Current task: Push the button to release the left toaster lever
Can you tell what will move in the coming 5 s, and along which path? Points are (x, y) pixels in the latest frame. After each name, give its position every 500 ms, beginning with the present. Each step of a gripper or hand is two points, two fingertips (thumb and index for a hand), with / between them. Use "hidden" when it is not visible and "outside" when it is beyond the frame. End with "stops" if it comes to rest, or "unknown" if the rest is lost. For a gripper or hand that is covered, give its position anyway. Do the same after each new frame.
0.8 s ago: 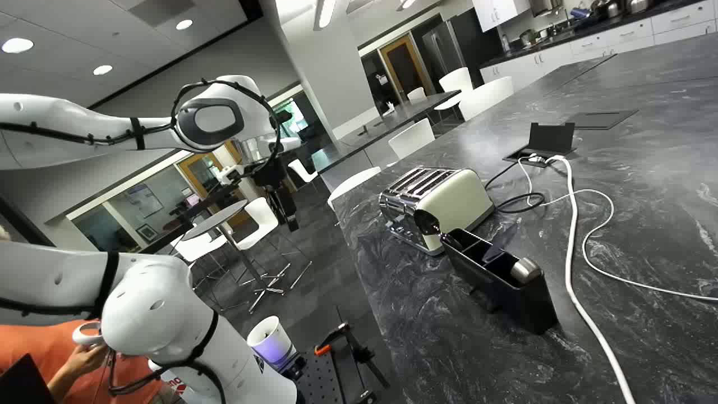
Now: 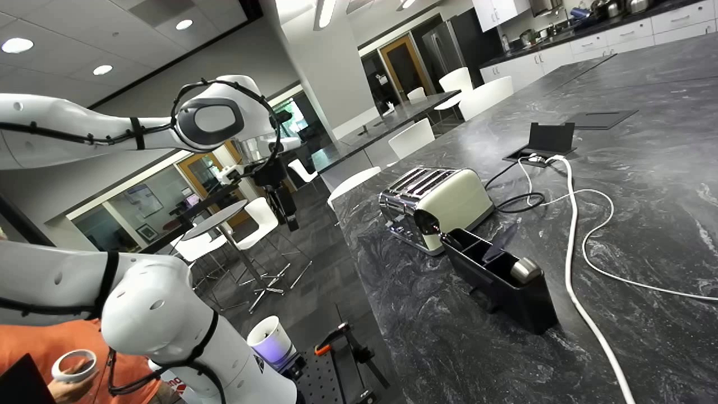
human hand: (76, 369)/(93, 374) (111, 358)/(125, 361) (130, 345)/(142, 347) (104, 329)/(117, 337) (94, 339)/(110, 342) (98, 347)/(113, 351) (83, 334)/(97, 336) (104, 338)/(118, 342) (114, 343)/(129, 349) stops
gripper: (296, 228)/(285, 223) (316, 214)/(301, 217) (347, 199)/(328, 211) (359, 209)/(338, 221) (359, 212)/(341, 225) (365, 222)/(359, 229) (367, 228)/(367, 229) (364, 232)/(364, 232) (369, 235)/(368, 236) (378, 232)/(378, 232) (381, 234)/(381, 234)

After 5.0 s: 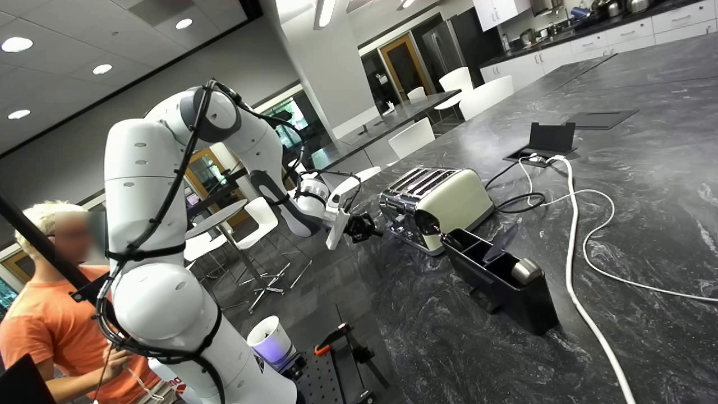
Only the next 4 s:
toaster lever: (389, 224) (389, 224) (389, 224) (388, 223) (386, 217) (383, 212) stops
human hand: (118, 348)/(132, 353) (120, 348)/(135, 353) (121, 348)/(136, 353) (120, 347)/(135, 352) (117, 343)/(131, 349) (113, 339)/(128, 346) (99, 333)/(113, 340) (79, 326)/(92, 334) (59, 319)/(71, 328)
gripper: (381, 234)/(381, 234) (384, 234)/(384, 235) (388, 234)/(388, 234) (389, 232)/(389, 232) (390, 231)/(390, 231) (391, 232)/(391, 232) (383, 230)/(383, 230) (356, 229)/(356, 230) (341, 212)/(341, 212)

